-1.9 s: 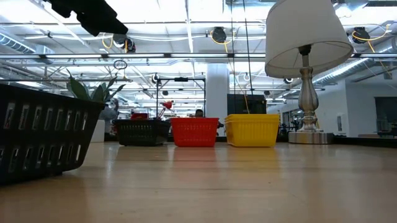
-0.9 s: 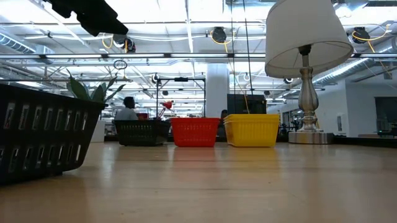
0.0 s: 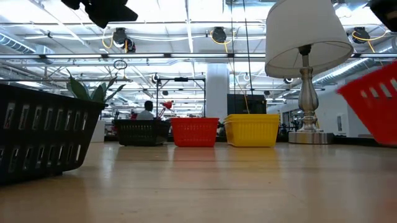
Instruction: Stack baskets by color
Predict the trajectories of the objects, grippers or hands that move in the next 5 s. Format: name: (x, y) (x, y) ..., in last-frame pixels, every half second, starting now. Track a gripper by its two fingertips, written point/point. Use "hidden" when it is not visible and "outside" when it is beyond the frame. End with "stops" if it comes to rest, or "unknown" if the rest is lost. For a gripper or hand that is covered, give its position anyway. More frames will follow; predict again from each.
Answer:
red plastic basket: (385, 104) (335, 45) (253, 24) (237, 40) (230, 46) (230, 51) (229, 54) (224, 51) (211, 66) (208, 66) (207, 66)
robot's left gripper: (137, 17)/(127, 1) (163, 5)/outside outside outside outside (214, 31)/(210, 30) (215, 54)/(211, 55) (215, 55)/(214, 55) (211, 69)/(211, 69) (211, 65)/(211, 65) (208, 65)/(208, 65)
robot's right gripper: outside outside (290, 12)/(289, 12) (268, 32)/(267, 32) (262, 40)/(261, 40) (261, 41)/(260, 41) (258, 38)/(257, 38) (254, 30)/(246, 28) (229, 20)/(227, 23) (222, 39)/(221, 39) (220, 53)/(220, 52)

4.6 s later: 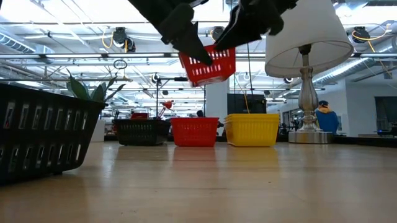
red plastic basket: (208, 65) (207, 66) (206, 66) (205, 67) (198, 29) (194, 46) (198, 77) (198, 91) (196, 104) (196, 113) (196, 125)
robot's left gripper: (211, 63)/(211, 63) (209, 63)/(209, 64) (212, 51)/(215, 53) (180, 14)/(183, 8) (138, 28)/(138, 24) (120, 55)/(116, 51) (126, 55)/(123, 52) stops
robot's right gripper: (221, 48)/(220, 47) (220, 53)/(220, 52) (222, 55)/(222, 55) (221, 49)/(220, 49) (213, 14)/(213, 14) (206, 27)/(206, 27) (211, 62)/(211, 62) (212, 77)/(212, 77) (208, 92)/(208, 92) (209, 101)/(209, 100) (208, 101)/(209, 99)

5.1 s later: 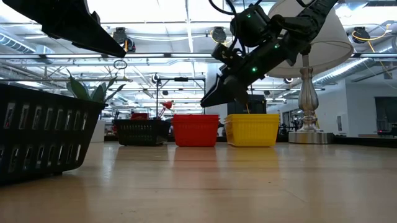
robot's left gripper: (126, 54)/(123, 52) (125, 55)/(122, 53) (85, 54)/(68, 49) outside outside outside outside outside outside outside outside
robot's right gripper: (208, 101)/(208, 99) (208, 86)/(208, 85) (229, 48)/(228, 49) (234, 39)/(232, 40) stops

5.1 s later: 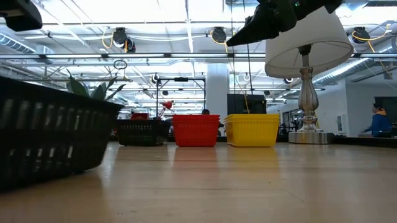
black plastic basket: (48, 133) (66, 124) (119, 75) (156, 39) (157, 37) (142, 50) (137, 62) (138, 67) (141, 84) (143, 107) (143, 113)
robot's left gripper: outside outside (55, 58)/(53, 58) (129, 19)/(128, 20) (144, 30)/(143, 30) (136, 42)/(136, 42) (130, 56)/(130, 57) (131, 58)/(131, 59) (136, 79)/(136, 79) (137, 99)/(137, 100) (137, 104)/(136, 105)
robot's right gripper: (234, 39)/(232, 41) (234, 39)/(232, 41) (234, 39)/(232, 41) (235, 43)/(233, 44) (238, 41)/(238, 42) (249, 25)/(249, 25) stops

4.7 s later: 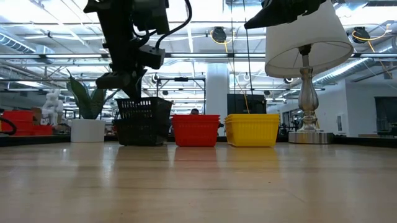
black plastic basket: (144, 111) (143, 114) (146, 114) (145, 116) (145, 117) (145, 117) (145, 117) (145, 119) (145, 121) (145, 121) (144, 129)
robot's left gripper: (138, 102)/(138, 102) (137, 105)/(137, 105) (142, 105)/(141, 106) (144, 105)/(143, 106) (143, 101)/(139, 107) (142, 67)/(142, 69) (153, 49)/(153, 49) (144, 88)/(144, 88) (130, 111)/(130, 111) (139, 102)/(139, 102) (138, 115)/(138, 115)

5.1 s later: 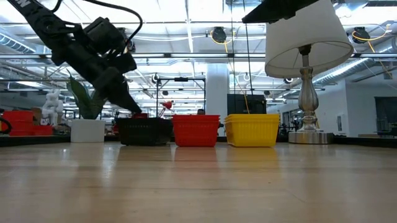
robot's left gripper: (141, 112)/(140, 112) (137, 120)/(137, 120) (141, 115)/(141, 115) (134, 106)/(134, 106) (108, 119)/(108, 119) (114, 131)/(114, 131) (100, 130)/(100, 130) (132, 52)/(132, 51) (157, 36)/(157, 36) (138, 48)/(137, 47) (114, 55)/(113, 55)
robot's right gripper: (247, 17)/(247, 17) (247, 17)/(247, 17) (247, 17)/(247, 17) (247, 17)/(247, 17) (247, 17)/(247, 17) (247, 17)/(247, 18) (247, 18)/(247, 18) (249, 8)/(249, 8) (260, 2)/(259, 2) (296, 15)/(296, 15) (314, 34)/(313, 34)

